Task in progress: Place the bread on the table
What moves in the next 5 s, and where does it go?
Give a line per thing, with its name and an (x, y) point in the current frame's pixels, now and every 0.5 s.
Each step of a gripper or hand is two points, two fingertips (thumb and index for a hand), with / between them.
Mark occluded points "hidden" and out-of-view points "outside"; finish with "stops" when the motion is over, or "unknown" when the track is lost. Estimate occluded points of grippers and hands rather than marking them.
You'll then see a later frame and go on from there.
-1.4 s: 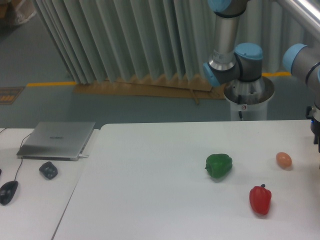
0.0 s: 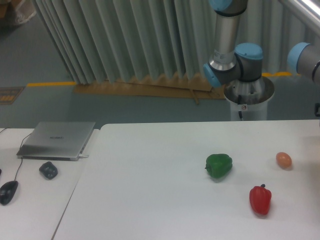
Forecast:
black computer mouse: (8, 192) (9, 191) (9, 191) (10, 190) (14, 187) stops
human hand: outside outside outside (1, 182)/(12, 179) (5, 179)/(17, 176) (5, 179)/(18, 176) (7, 178)/(19, 176) (7, 178)/(20, 175) (7, 178)/(19, 176) (6, 178)/(17, 176) (5, 178)/(15, 176)
gripper: outside outside outside outside outside outside outside outside outside (309, 152)/(309, 152) (271, 150)/(271, 150)

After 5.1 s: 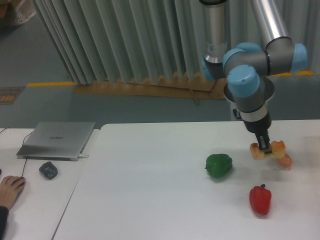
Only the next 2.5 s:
golden bread piece: (267, 151) (262, 156) (272, 155) (291, 175) stops
gripper: (268, 150)/(268, 149) (263, 159)/(259, 138) (273, 158)/(268, 137) (287, 154)/(282, 133) (302, 150)/(289, 131) outside/(316, 129)

